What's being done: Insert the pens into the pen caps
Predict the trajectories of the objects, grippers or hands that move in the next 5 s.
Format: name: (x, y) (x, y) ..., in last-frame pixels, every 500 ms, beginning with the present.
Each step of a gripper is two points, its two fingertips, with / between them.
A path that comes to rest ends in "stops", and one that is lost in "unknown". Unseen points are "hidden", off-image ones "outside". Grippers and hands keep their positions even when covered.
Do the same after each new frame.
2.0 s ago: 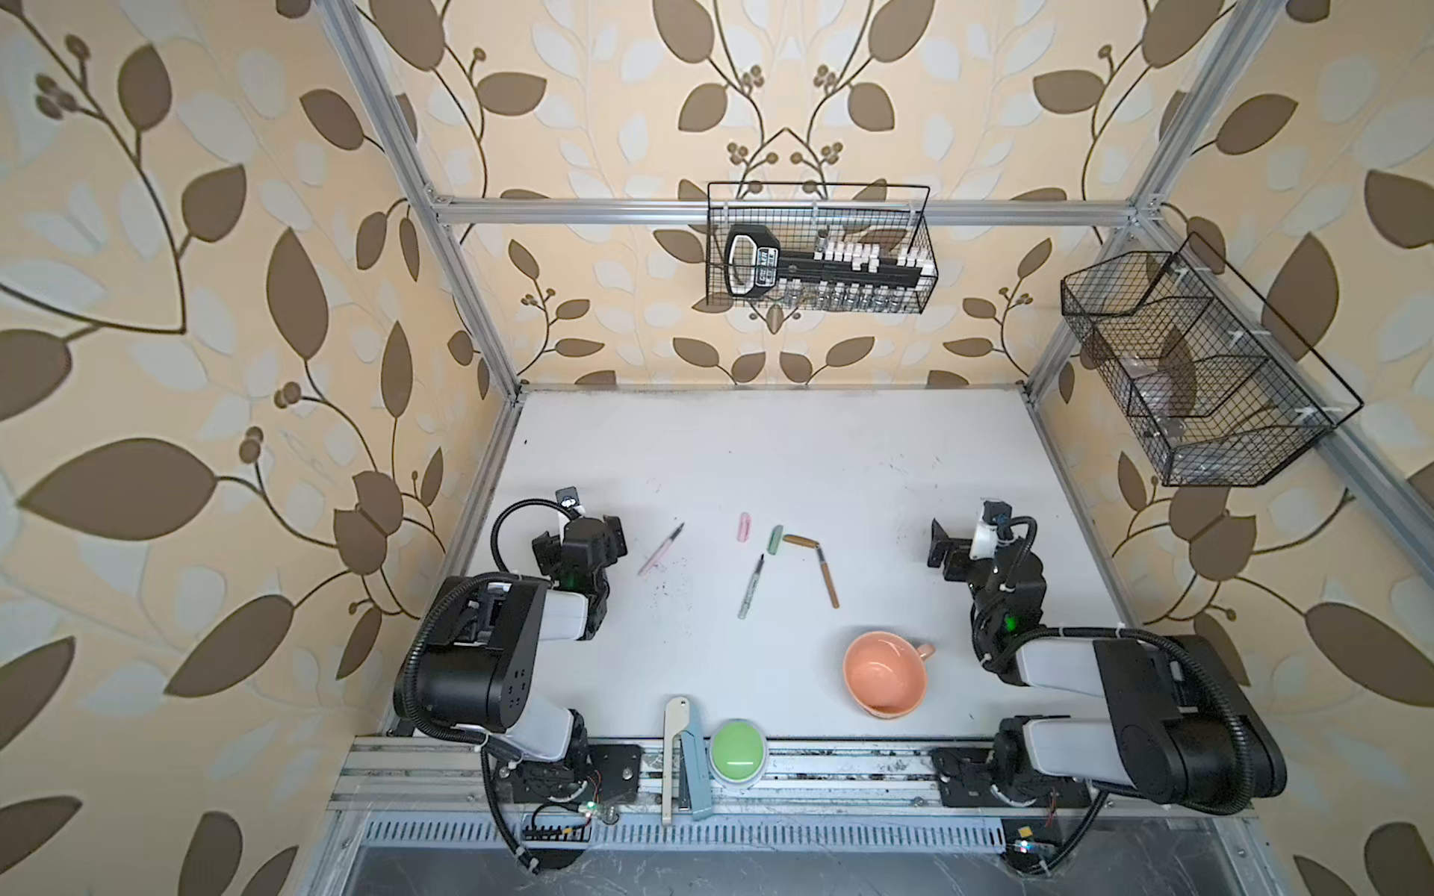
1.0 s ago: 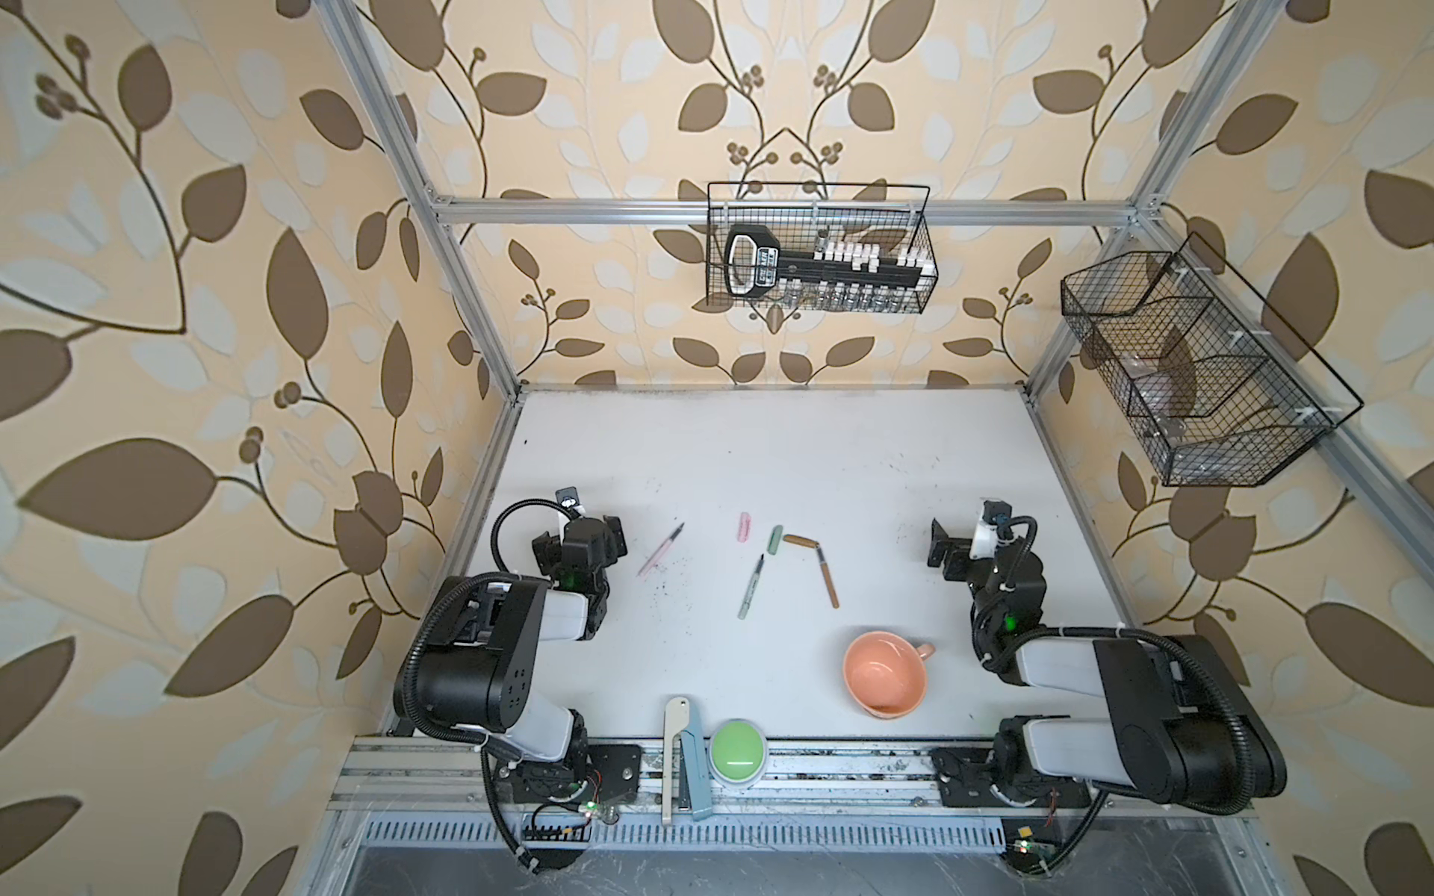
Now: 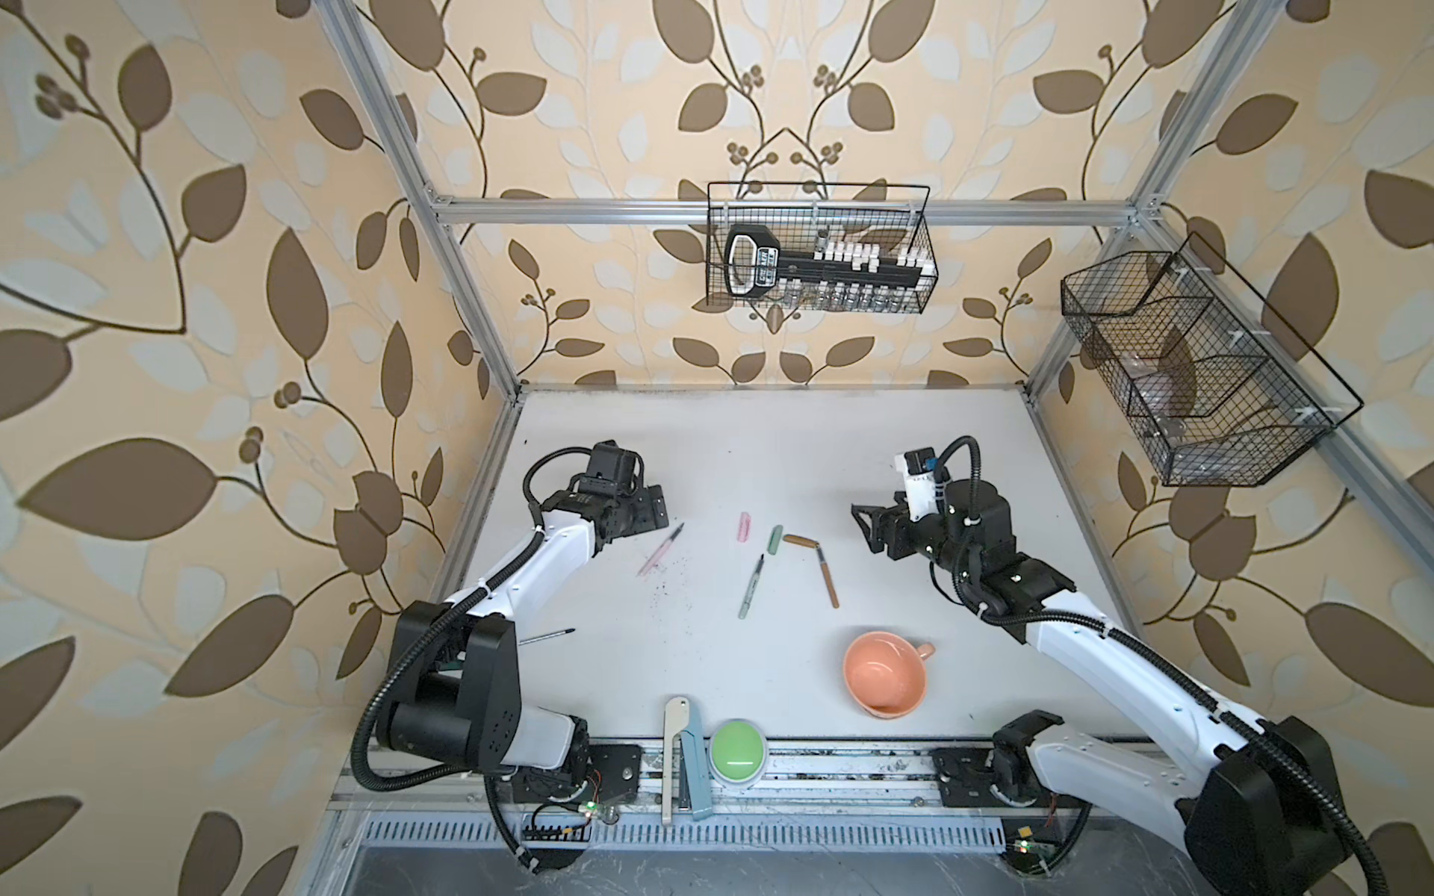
pink pen: (661, 549) (661, 549) (661, 549) hidden hidden hidden (732, 540) (741, 540) (749, 542) (764, 535) (809, 520)
robot's left gripper: (608, 520)/(658, 508) (634, 556)/(681, 557) (639, 563)/(682, 565) (653, 567)/(675, 568) (668, 569)/(671, 569) (697, 568)/(700, 568) (733, 563)/(737, 563) (744, 567)/(747, 568) (753, 571)/(756, 571) (749, 563)/(768, 568) (769, 545)/(804, 553)
robot's right gripper: (854, 509)/(894, 496) (842, 547)/(879, 538) (840, 546)/(878, 538) (840, 547)/(878, 539) (837, 551)/(874, 544) (805, 552)/(841, 547) (756, 542)/(785, 543) (745, 534)/(766, 538) (748, 528)/(760, 533) (755, 521)/(757, 522) (797, 491)/(798, 492)

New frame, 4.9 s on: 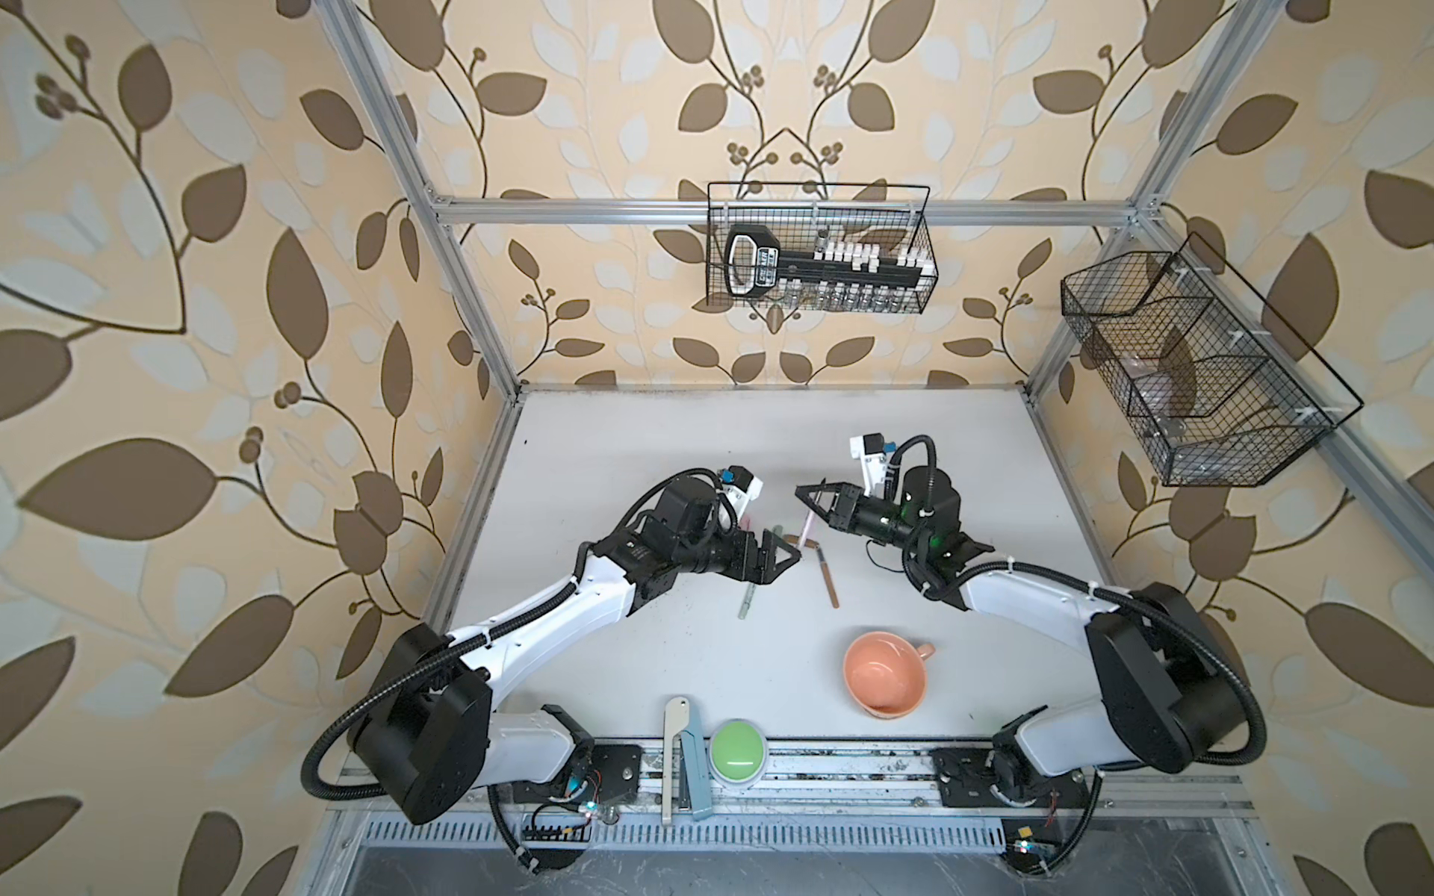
pink pen: (811, 517) (802, 529) (799, 529) (795, 527) (790, 523) (752, 515) (701, 506) (672, 515) stops
robot's left gripper: (758, 545)/(796, 555) (790, 550)/(810, 555) (789, 556)/(808, 560) (792, 557)/(808, 560) (793, 558)/(798, 559) (761, 550)/(765, 551) (706, 542)/(712, 544) (677, 550)/(683, 551) (666, 547)/(672, 548) stops
robot's right gripper: (797, 492)/(799, 493) (788, 509)/(790, 509) (786, 504)/(787, 505) (779, 507)/(780, 508) (775, 504)/(777, 504) (779, 472)/(795, 471) (757, 491)/(775, 487) (732, 525)/(750, 518) (734, 532)/(751, 524) (728, 529)/(744, 521) (728, 530)/(738, 522)

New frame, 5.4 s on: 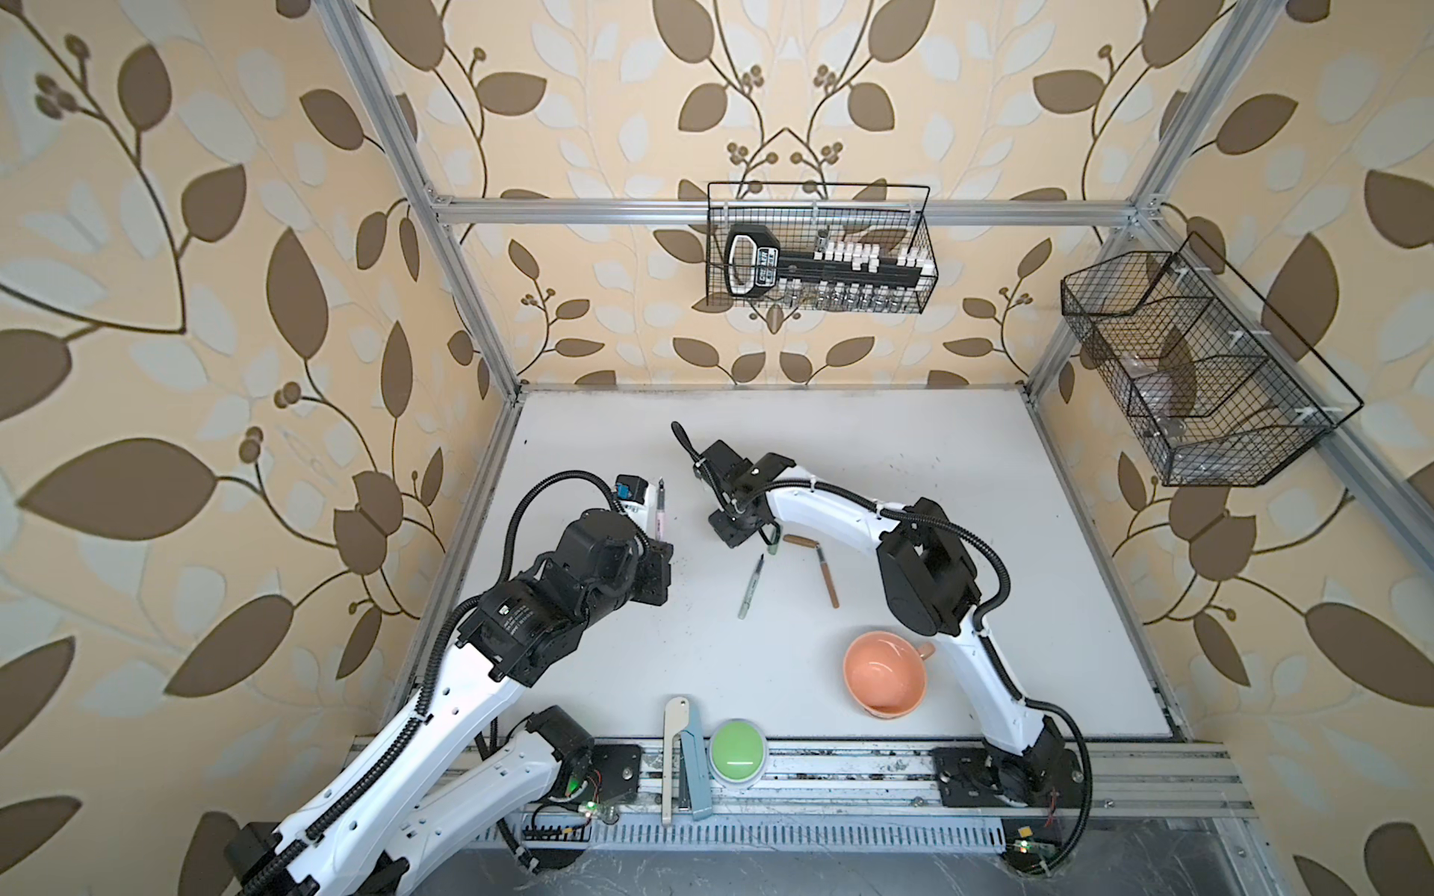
pink pen: (661, 515) (661, 515) (661, 515) (661, 515) (678, 527) (714, 549) (751, 551) (774, 548) (784, 545) (794, 548) (797, 549)
pink pen cap: hidden hidden hidden hidden hidden hidden (809, 500) (816, 490) (825, 478) stops
robot's left gripper: (664, 550)/(670, 551) (664, 549)/(670, 550) (664, 550)/(670, 551) (664, 550)/(670, 551) (681, 562)/(688, 563) (715, 581)/(720, 583) (753, 588)/(758, 592) (765, 571)/(770, 575) (776, 568)/(781, 572) (791, 570)/(796, 574) (795, 567)/(800, 571)
robot's right gripper: (733, 529)/(741, 522) (736, 527)/(742, 523) (736, 526)/(743, 521) (736, 528)/(742, 524) (745, 527)/(750, 524) (771, 521)/(775, 520) (794, 506)/(797, 506) (813, 493)/(815, 493) (825, 478)/(828, 478) stops

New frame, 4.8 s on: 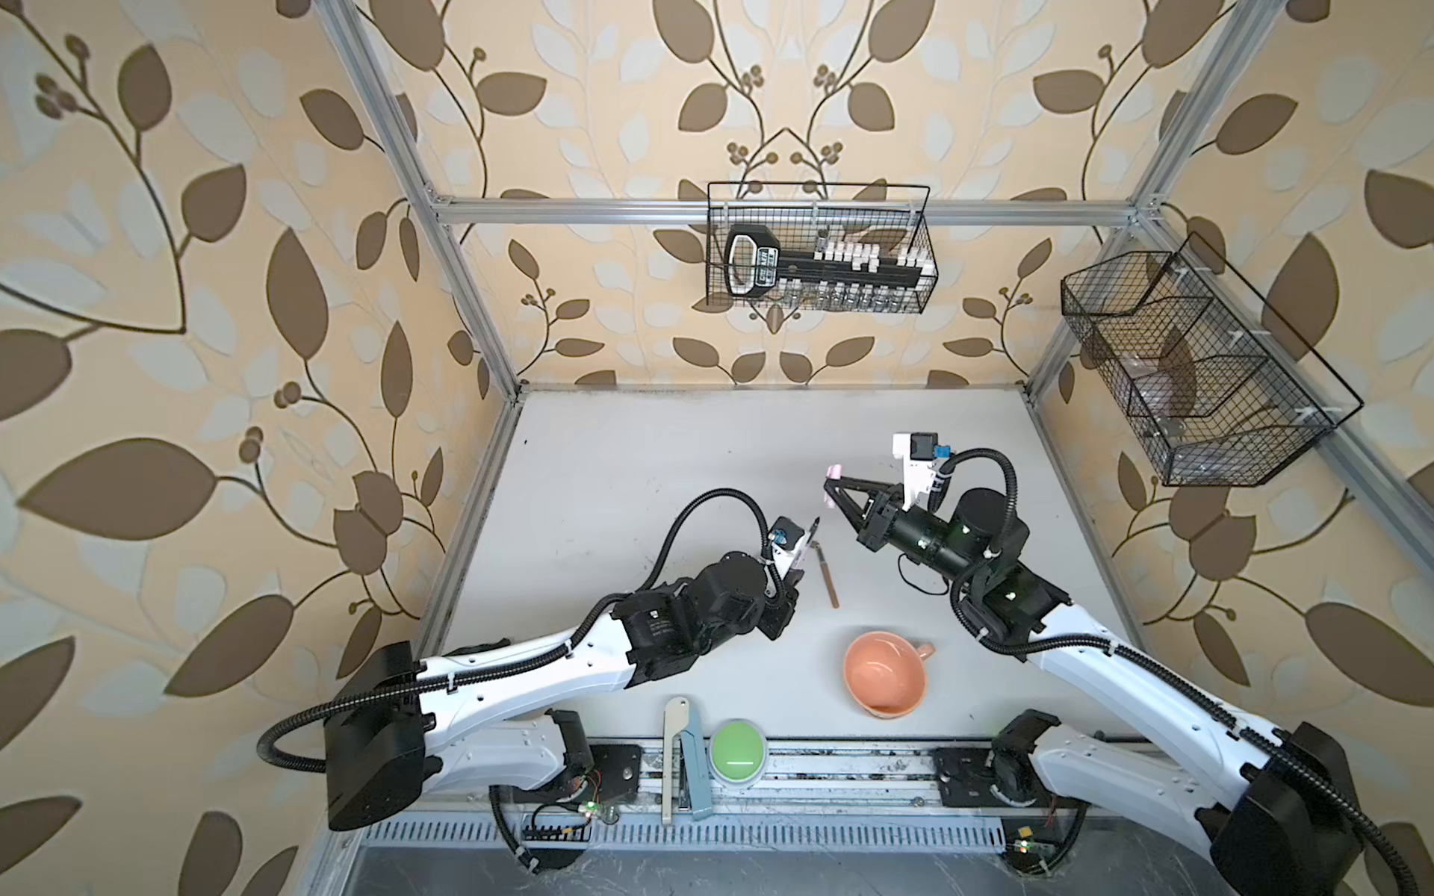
pink pen cap: (831, 479) (823, 482) (816, 484) (810, 486) (809, 485) (808, 483) stops
robot's right gripper: (827, 483)/(830, 482) (819, 483)/(821, 481) (813, 489)/(814, 487) (807, 492)/(809, 489) (803, 492)/(804, 490) (805, 488)/(807, 486) stops

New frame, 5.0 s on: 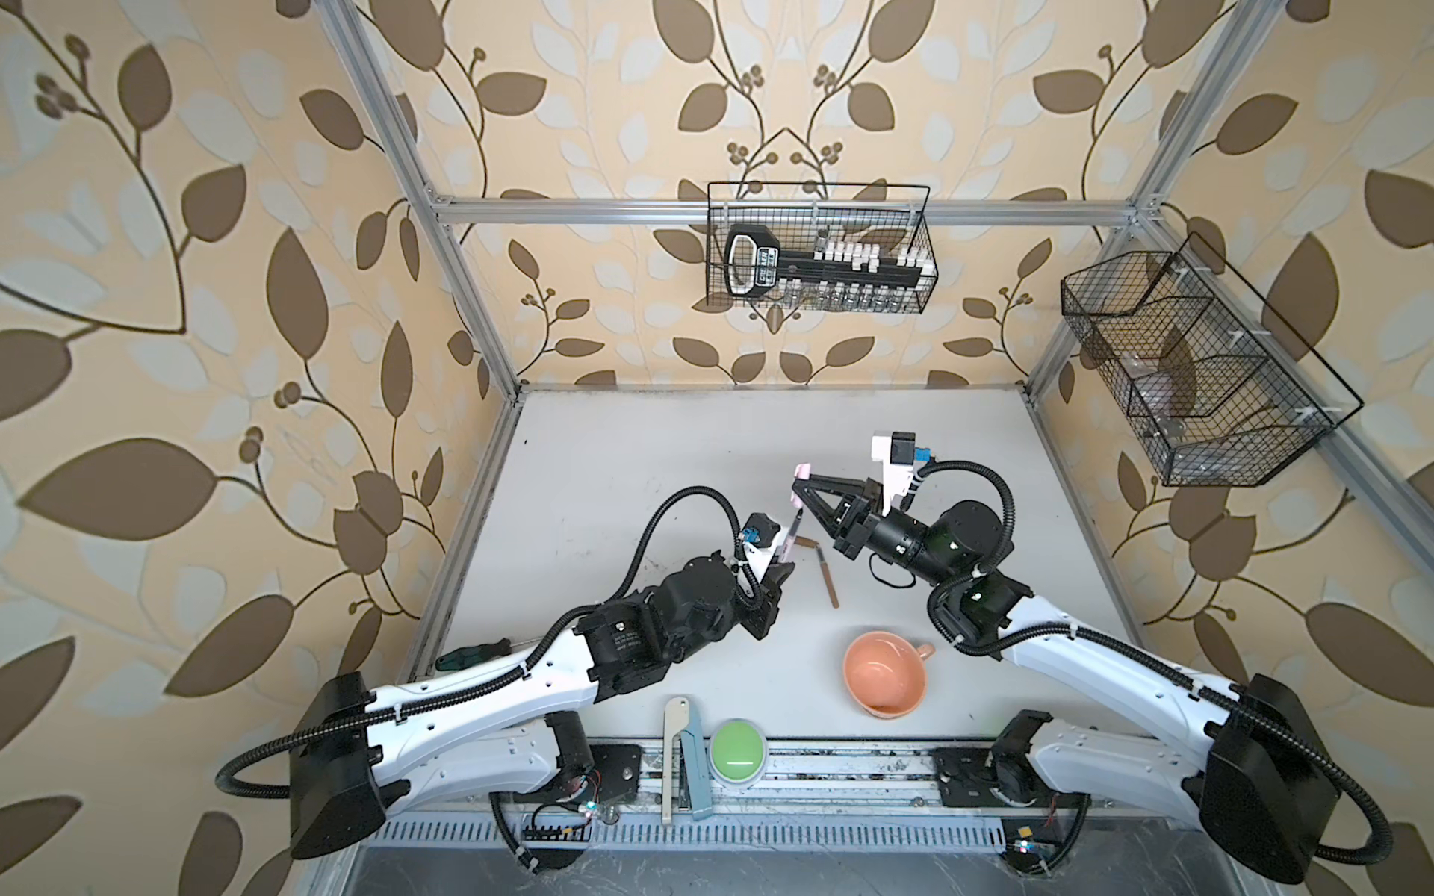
pink pen: (784, 542) (784, 542) (784, 542) (784, 542) (783, 540) (782, 538) (782, 536) (782, 534) (781, 533) (780, 524) (784, 510)
robot's left gripper: (785, 562)/(790, 566) (786, 562)/(791, 567) (786, 562)/(791, 566) (785, 561)/(790, 565) (785, 559)/(790, 563) (787, 551)/(792, 556) (793, 538)/(798, 542) (784, 545)/(790, 549) (785, 548)/(791, 552) (782, 544)/(788, 547) (777, 522)/(782, 526)
robot's right gripper: (796, 483)/(797, 480) (798, 484)/(800, 482) (797, 490)/(798, 488) (794, 498)/(796, 496) (792, 500)/(794, 497) (793, 506)/(795, 502) (792, 535)/(806, 519) (810, 499)/(823, 480) (794, 493)/(803, 479) (790, 489)/(793, 486) (791, 477)/(794, 474)

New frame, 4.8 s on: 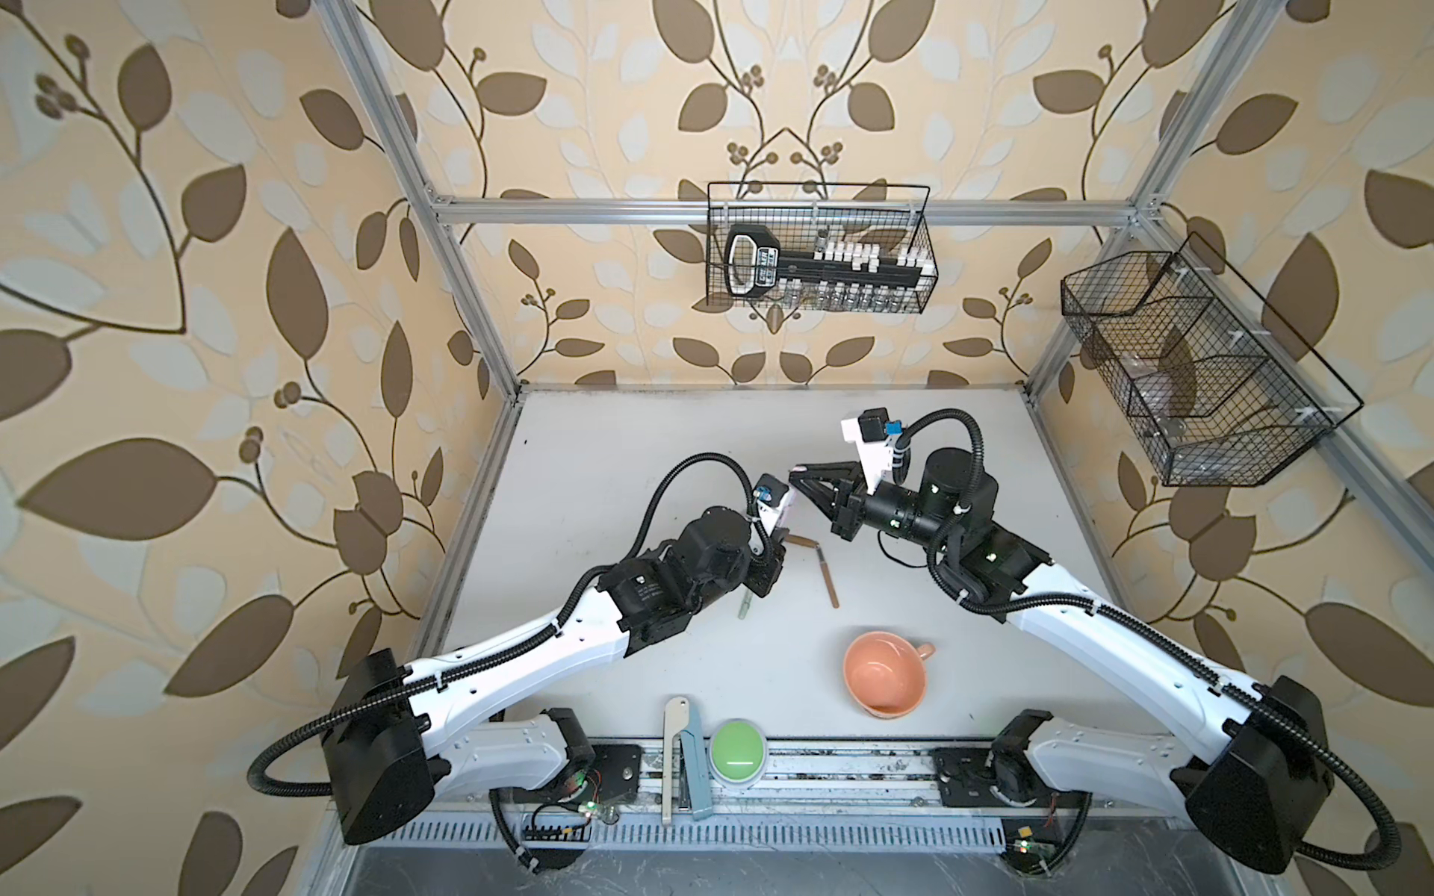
pink pen: (780, 513) (791, 506) (795, 516) (797, 526) (800, 535) (838, 519) (880, 502) (906, 504) (921, 520) stops
pink pen cap: (793, 486) (807, 482) (811, 490) (811, 498) (811, 506) (845, 491) (882, 475) (904, 477) (916, 491) stops
robot's left gripper: (778, 525)/(783, 529) (783, 518)/(788, 522) (784, 534)/(788, 539) (782, 541)/(786, 546) (779, 518)/(798, 534) (729, 526)/(773, 548) (709, 549)/(758, 567) (703, 546)/(756, 564) (708, 537)/(762, 554) (714, 547)/(765, 564) (715, 561)/(765, 578)
robot's right gripper: (791, 477)/(793, 475) (803, 480)/(805, 478) (803, 497)/(805, 495) (801, 497)/(804, 496) (811, 493)/(813, 492) (827, 471)/(830, 470) (876, 449)/(880, 448) (909, 465)/(914, 464) (922, 489)/(926, 489) stops

